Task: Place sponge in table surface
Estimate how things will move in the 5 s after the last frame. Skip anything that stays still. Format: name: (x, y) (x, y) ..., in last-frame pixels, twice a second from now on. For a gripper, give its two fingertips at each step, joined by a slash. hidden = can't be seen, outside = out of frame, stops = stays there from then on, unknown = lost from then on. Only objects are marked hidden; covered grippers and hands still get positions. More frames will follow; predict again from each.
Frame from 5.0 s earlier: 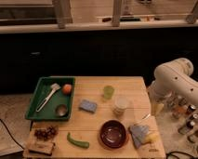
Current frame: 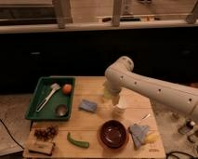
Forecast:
robot's right gripper: (115, 105)/(104, 87) (113, 105)/(102, 87) (112, 105)/(100, 88) (110, 104)/(98, 87) (109, 102)/(96, 87) (109, 102)/(95, 88) (110, 102)/(95, 89) (111, 102)/(95, 91) (112, 101)/(95, 91) (112, 101)/(95, 91) (111, 101)/(97, 93)

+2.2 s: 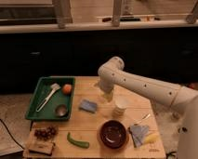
robot's right gripper: (109, 102)/(96, 88) (110, 102)/(95, 89) (110, 102)/(95, 90) (111, 102)/(95, 91) (112, 101)/(95, 91) (112, 101)/(96, 91) (110, 101)/(99, 94) (109, 104)/(93, 94) (106, 108)/(90, 98) (101, 112)/(87, 100) (99, 115)/(88, 101)

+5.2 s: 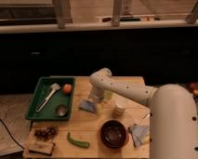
blue sponge: (88, 106) (88, 105) (89, 104) (89, 103) (89, 102) (89, 100) (91, 101) (92, 103) (94, 104) (94, 106) (94, 106)
robot's right gripper: (99, 115)/(89, 101) (98, 115)/(89, 102) (94, 111)/(91, 107) (93, 109)/(93, 108) (94, 108)/(94, 107) (96, 103)/(95, 102) (99, 108)/(95, 102) (99, 106)/(98, 103) (99, 106)/(98, 104) (101, 108)/(98, 105) (99, 107)/(98, 106)

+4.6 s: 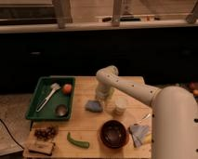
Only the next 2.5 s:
blue sponge: (94, 106) (93, 106) (93, 104) (92, 102) (90, 104) (88, 108)
robot's right gripper: (100, 108)/(97, 105) (99, 107)/(97, 105) (98, 104)/(96, 103) (96, 102)/(94, 101) (94, 103)/(92, 102) (92, 107)/(90, 106)

